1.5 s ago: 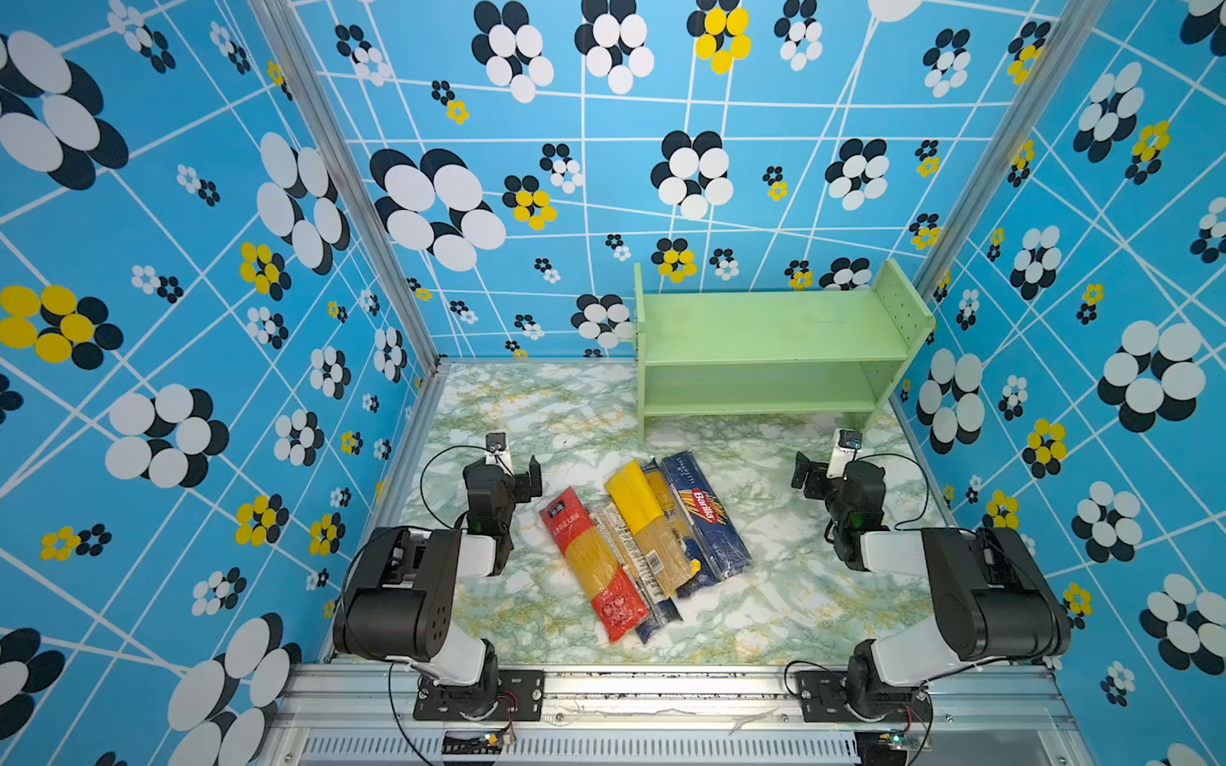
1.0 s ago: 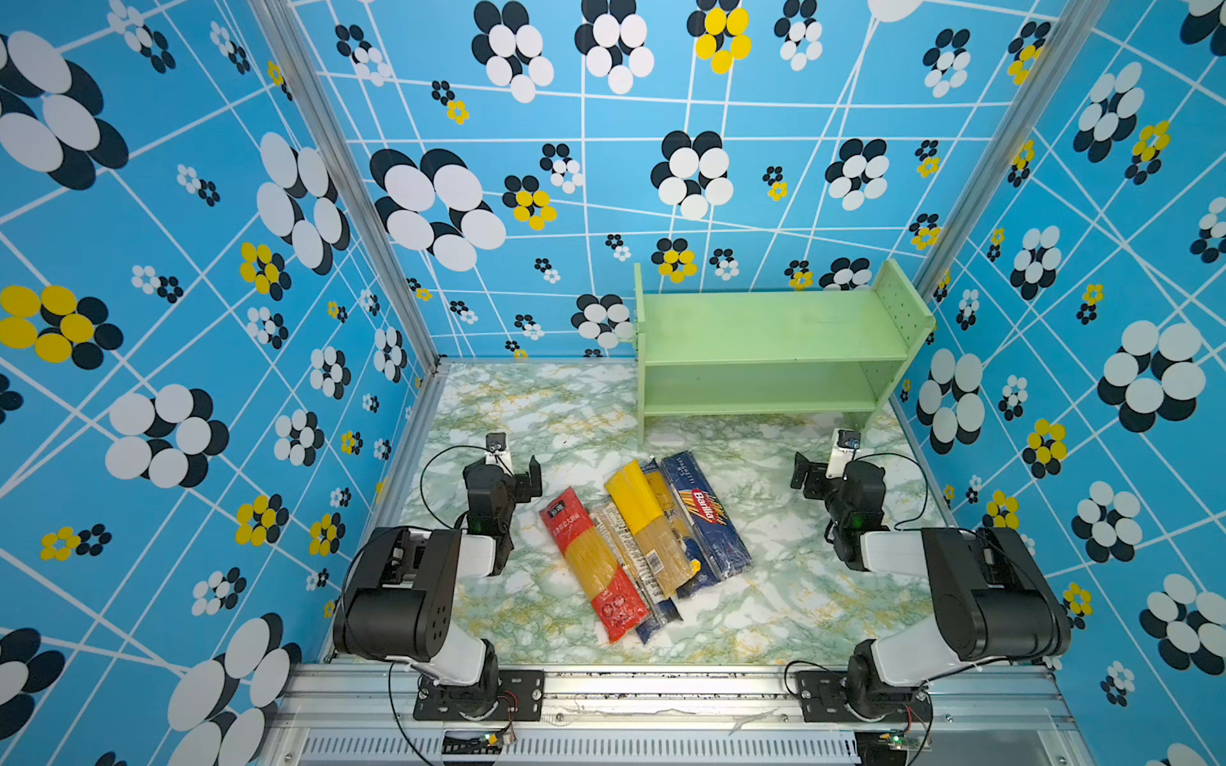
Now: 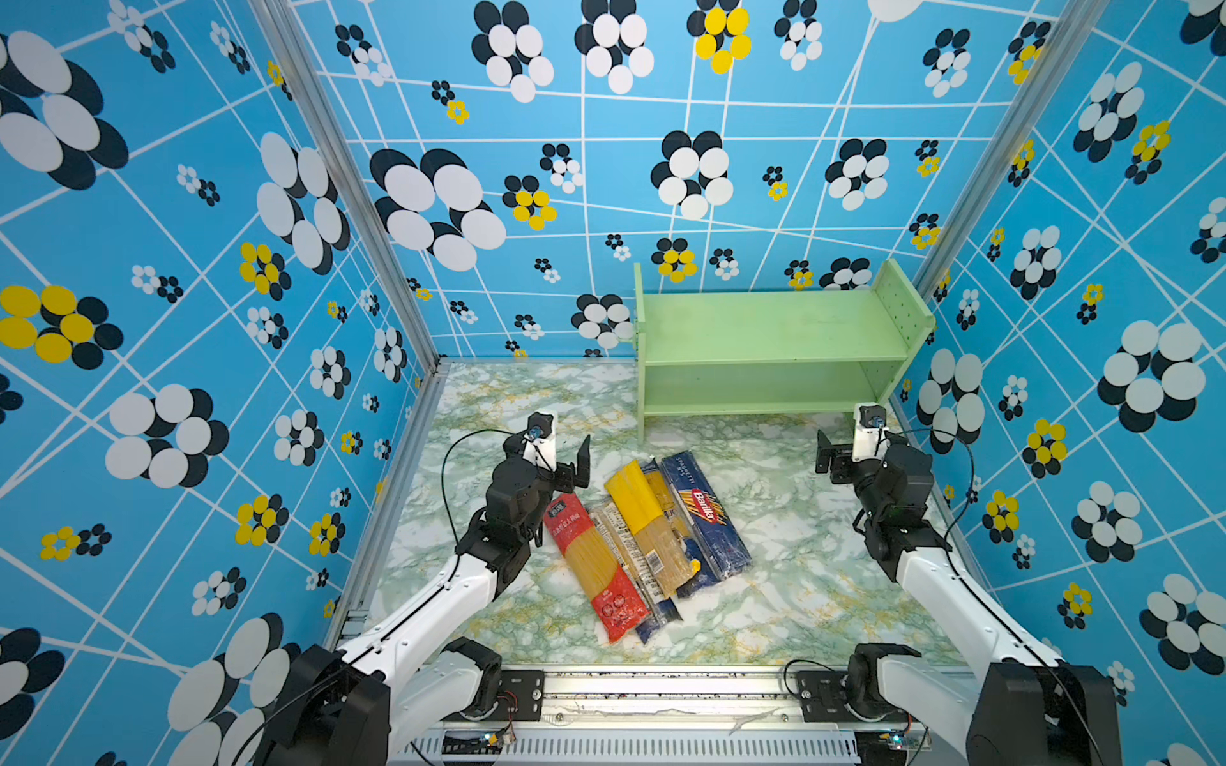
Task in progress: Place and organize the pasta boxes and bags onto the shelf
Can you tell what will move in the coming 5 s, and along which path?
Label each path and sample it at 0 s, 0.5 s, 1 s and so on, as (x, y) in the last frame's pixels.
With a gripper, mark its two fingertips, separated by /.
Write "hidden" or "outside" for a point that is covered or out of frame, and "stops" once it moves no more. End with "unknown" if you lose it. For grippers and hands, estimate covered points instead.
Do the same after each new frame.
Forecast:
robot's left gripper: (539, 427)/(590, 438) (584, 421)/(632, 437) (608, 395)/(656, 411) (621, 380)/(669, 394) (613, 372)/(660, 386) (616, 371)/(656, 382) (618, 371)/(652, 379) (619, 372)/(648, 379) (627, 375)/(648, 380) stops
robot's right gripper: (820, 432)/(873, 429) (856, 424)/(909, 425) (870, 412)/(920, 416) (874, 386)/(922, 387) (887, 377)/(932, 378) (888, 372)/(931, 372) (889, 368)/(927, 366) (882, 365)/(914, 363) (882, 363)/(905, 362) (890, 362)/(900, 362) (888, 362)/(894, 362)

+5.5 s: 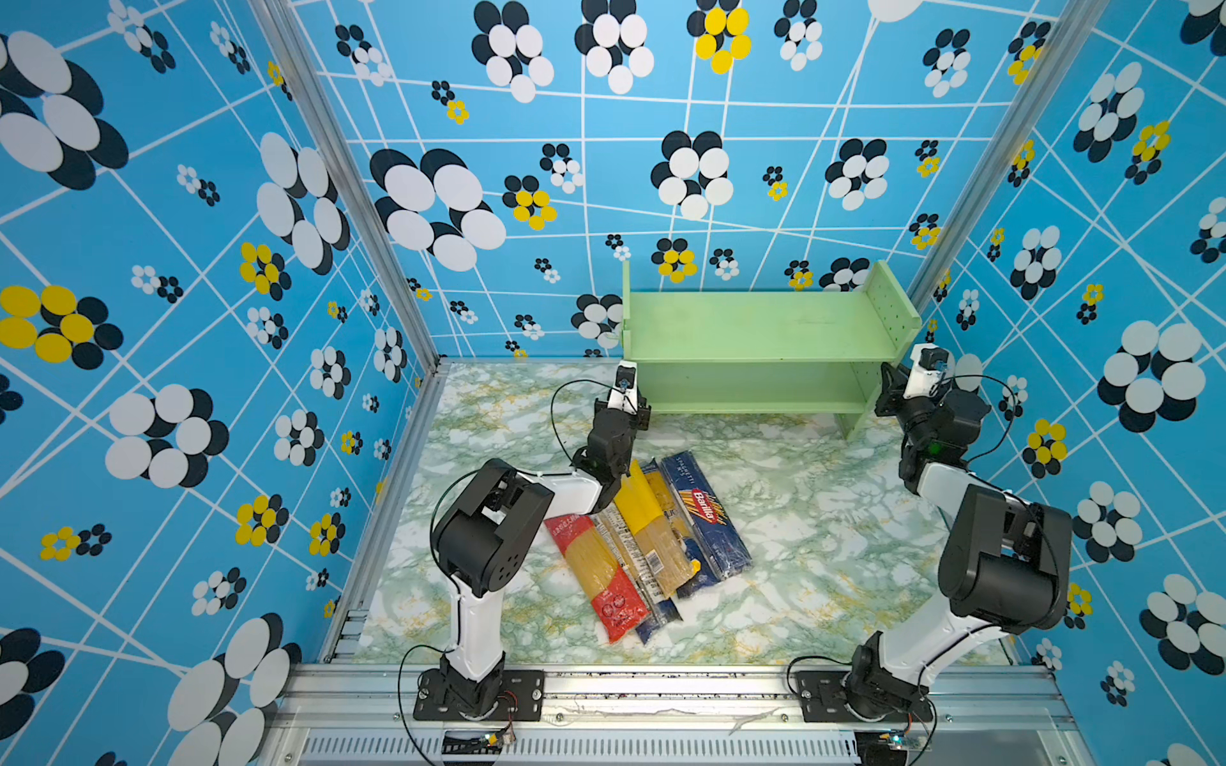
green shelf: (757, 349) (751, 349) (737, 347) (720, 344) (709, 342) stops
robot's left gripper: (626, 375)/(634, 377) (620, 374)/(628, 375) (607, 374)/(615, 375) (589, 372)/(597, 373) (581, 371)/(589, 372) (577, 372)/(584, 372) (558, 373)/(585, 375) (544, 381)/(589, 384) (550, 379)/(598, 386) (543, 385)/(593, 391) (543, 418)/(594, 424)
robot's right gripper: (883, 363)/(889, 363) (876, 362)/(882, 361) (862, 359)/(867, 359) (841, 354)/(847, 353) (831, 350)/(837, 350) (826, 348)/(832, 348) (824, 350)/(830, 349) (807, 356)/(834, 352) (803, 368)/(840, 361) (805, 393)/(842, 385) (770, 427)/(798, 420)

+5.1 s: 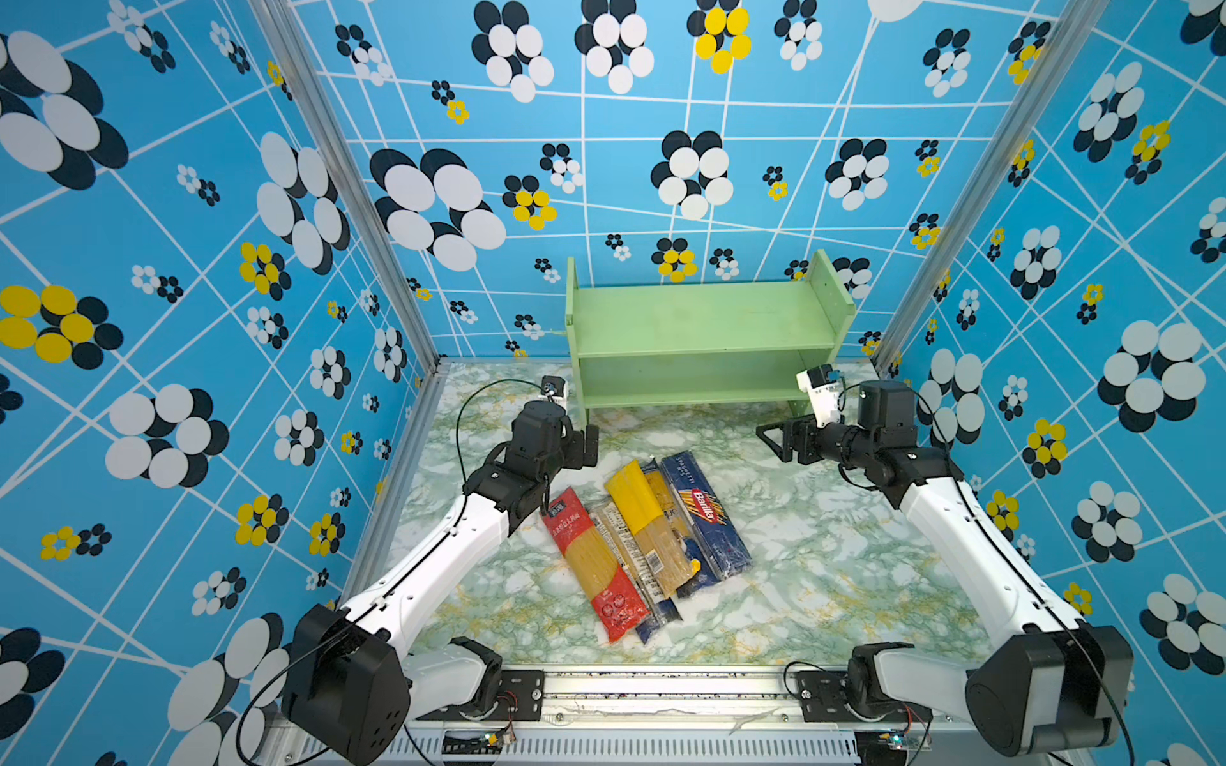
red spaghetti bag: (594, 563) (594, 563) (594, 563) (594, 563) (594, 563) (595, 563) (598, 563) (612, 558) (643, 539) (671, 516) (680, 507)
clear pasta bag with dark blue ends: (634, 567) (634, 567) (634, 567) (634, 567) (634, 567) (634, 567) (634, 567) (641, 563) (668, 544) (694, 523) (703, 517)
yellow pasta bag: (651, 527) (651, 527) (651, 527) (651, 527) (651, 527) (651, 527) (652, 527) (659, 524) (687, 507) (715, 488) (726, 483)
dark blue pasta bag: (676, 529) (676, 529) (676, 529) (676, 529) (676, 529) (676, 529) (676, 529) (681, 525) (706, 510) (732, 492) (741, 484)
blue Barilla pasta box: (703, 515) (703, 515) (703, 515) (703, 515) (703, 515) (703, 515) (703, 515) (707, 512) (729, 498) (755, 482) (764, 475)
robot's left gripper: (543, 425)/(594, 430) (546, 444)/(596, 447) (546, 473)/(595, 471) (560, 527)/(606, 518) (560, 580)/(604, 561) (569, 600)/(613, 574) (588, 589)/(631, 565) (605, 581)/(648, 559) (640, 562)/(683, 545) (671, 534)/(713, 521) (676, 528)/(719, 520)
robot's right gripper: (757, 431)/(784, 424) (720, 457)/(746, 447) (689, 501)/(714, 485) (689, 498)/(716, 482) (691, 498)/(719, 482) (691, 496)/(719, 481) (694, 502)/(722, 486) (696, 500)/(725, 485) (704, 498)/(735, 482) (722, 493)/(755, 479) (729, 494)/(763, 482)

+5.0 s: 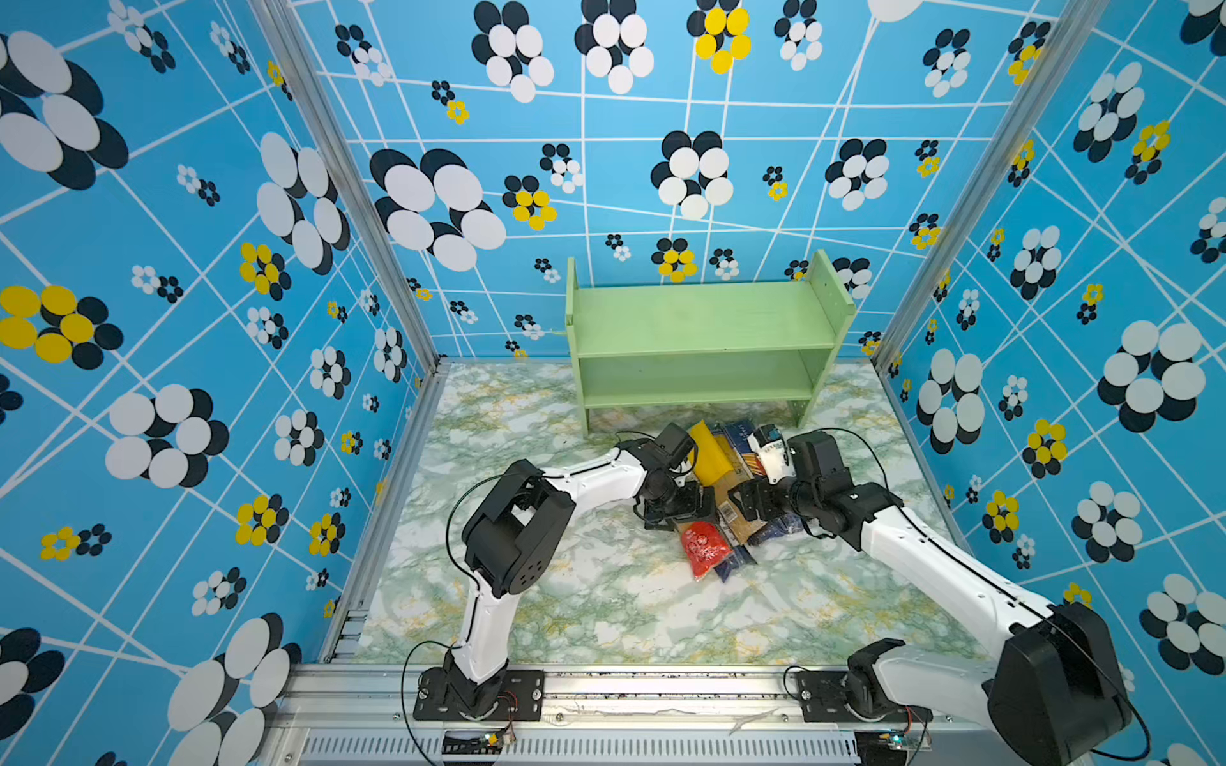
red spaghetti bag: (680, 507) (675, 509) (674, 509) (674, 509) (673, 510) (669, 512) (664, 515) (660, 515) (654, 512) (649, 500) (647, 492)
robot's left gripper: (676, 528)/(719, 520) (666, 502)/(710, 498) (611, 497)/(653, 486) (573, 498)/(613, 483) (566, 500)/(605, 483) (562, 509)/(601, 492) (554, 512)/(592, 495) stops
robot's right gripper: (729, 494)/(763, 482) (723, 490)/(755, 477) (697, 512)/(726, 495) (677, 539)/(705, 518) (674, 551)/(705, 529) (665, 562)/(696, 540) (654, 553)/(685, 535) (659, 556)/(680, 544) (659, 549)/(671, 542) (653, 532)/(664, 525) (657, 522)/(668, 516)

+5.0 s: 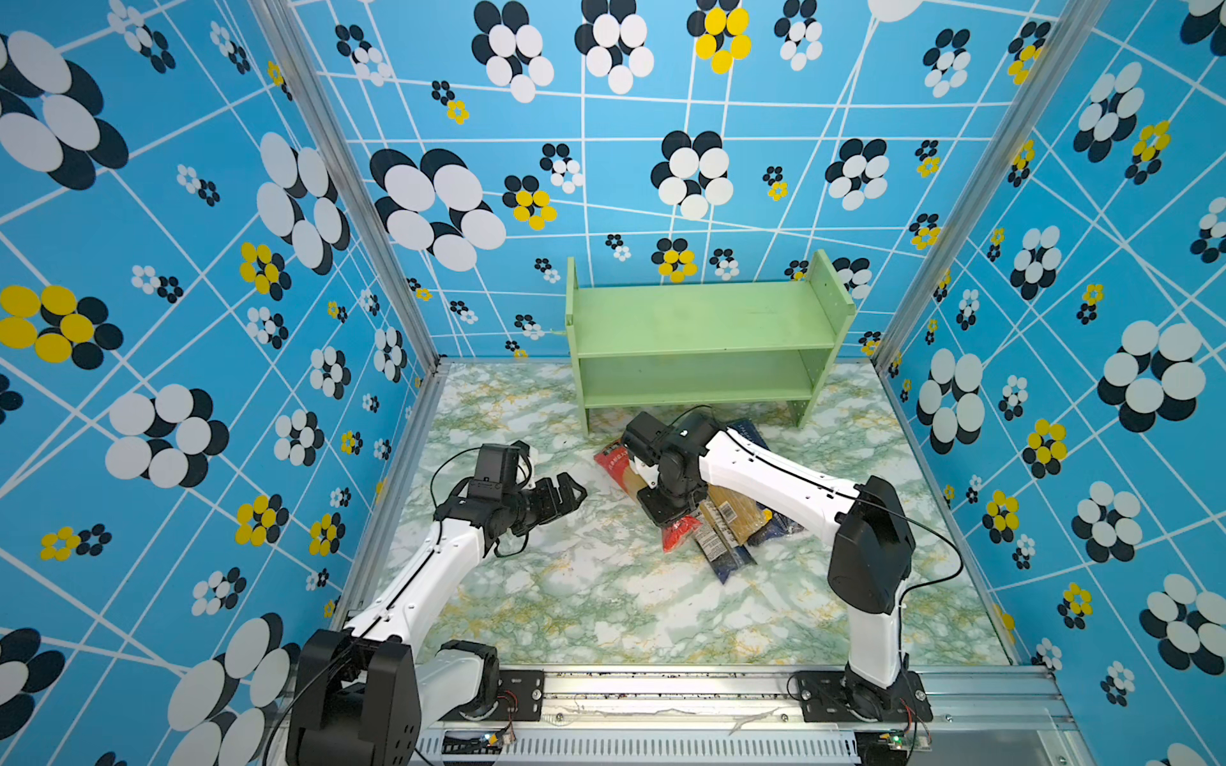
red spaghetti bag: (647, 492) (655, 454) (689, 376) (703, 326) (691, 301) (671, 295) (651, 289) (647, 285) stops
robot's right gripper: (657, 522)/(668, 516) (666, 488)/(679, 482) (696, 402)/(710, 401) (702, 367)/(717, 367) (674, 340)/(687, 338) (654, 331)/(667, 329) (641, 328)/(654, 327) (636, 324)/(649, 324) (630, 326)/(642, 326) stops

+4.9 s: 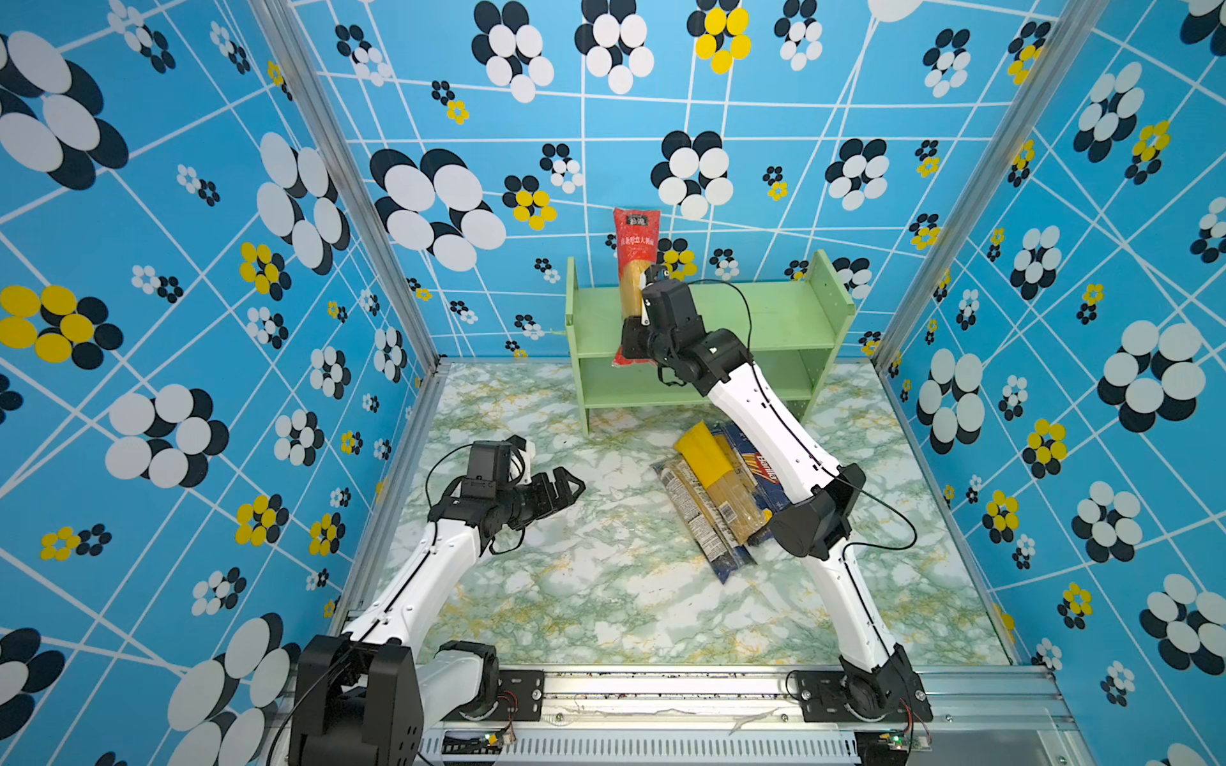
red spaghetti bag: (638, 287) (638, 287) (638, 288) (638, 289) (637, 291) (635, 294) (634, 297) (632, 301) (628, 310) stops

